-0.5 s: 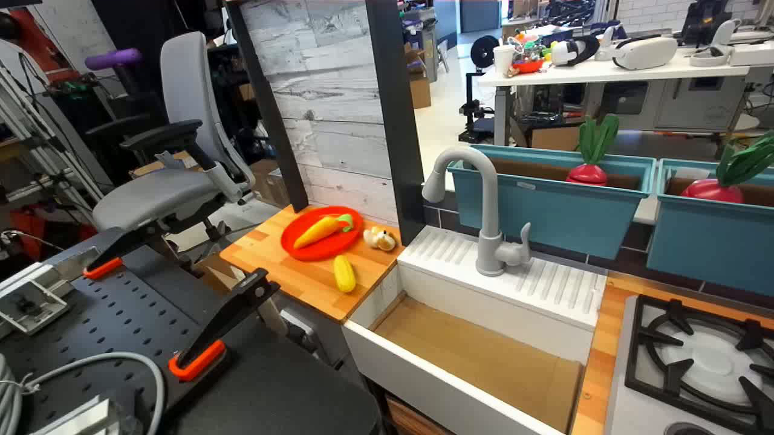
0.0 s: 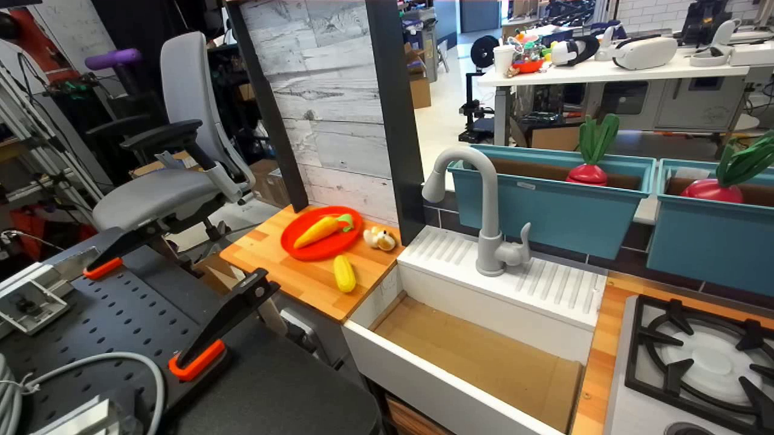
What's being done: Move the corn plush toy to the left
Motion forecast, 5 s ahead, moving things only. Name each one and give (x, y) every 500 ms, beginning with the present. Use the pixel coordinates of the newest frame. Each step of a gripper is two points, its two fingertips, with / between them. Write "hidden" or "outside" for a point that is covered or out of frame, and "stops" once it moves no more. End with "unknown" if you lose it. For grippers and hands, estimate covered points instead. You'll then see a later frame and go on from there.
gripper: outside outside outside/(43, 2) (196, 58)/(166, 69) (280, 114)/(229, 124) (311, 162)/(252, 164) (338, 201)/(282, 199) (355, 241)/(302, 237) (366, 269)/(317, 263) (359, 287)/(315, 281) (353, 291)/(336, 289)

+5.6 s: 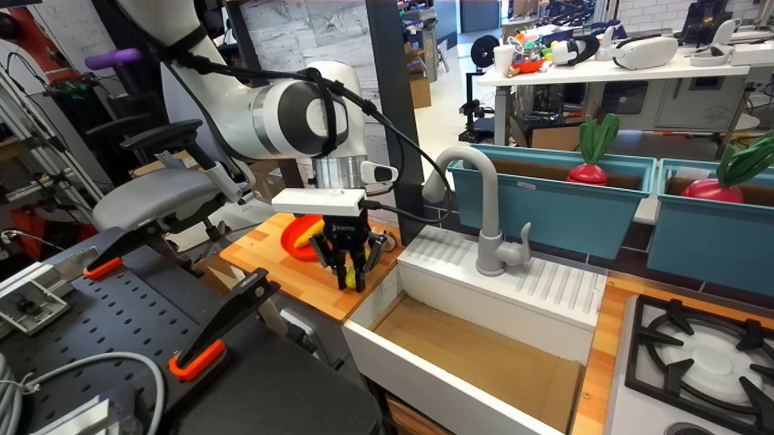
yellow corn plush toy: (352, 269) (336, 248) (298, 223) (272, 213) (261, 215) (265, 225) (270, 237) (272, 241) stops
red plate: (322, 233) (322, 233) (322, 233) (322, 233) (322, 233) (322, 233) (322, 233) (325, 234) (329, 235) (337, 238) (337, 238)
orange carrot plush toy: (324, 228) (324, 228) (324, 228) (324, 228) (324, 228) (324, 228) (324, 229) (327, 230) (330, 231) (339, 236) (339, 236)
gripper: (359, 291)/(344, 289) (345, 271)/(330, 269) (308, 236)/(292, 236) (276, 227)/(261, 228) (268, 228)/(253, 230) (273, 238)/(258, 239) (280, 251)/(265, 253) (281, 254)/(267, 256) (285, 255)/(260, 259) (290, 250)/(250, 256) (274, 223)/(232, 231)

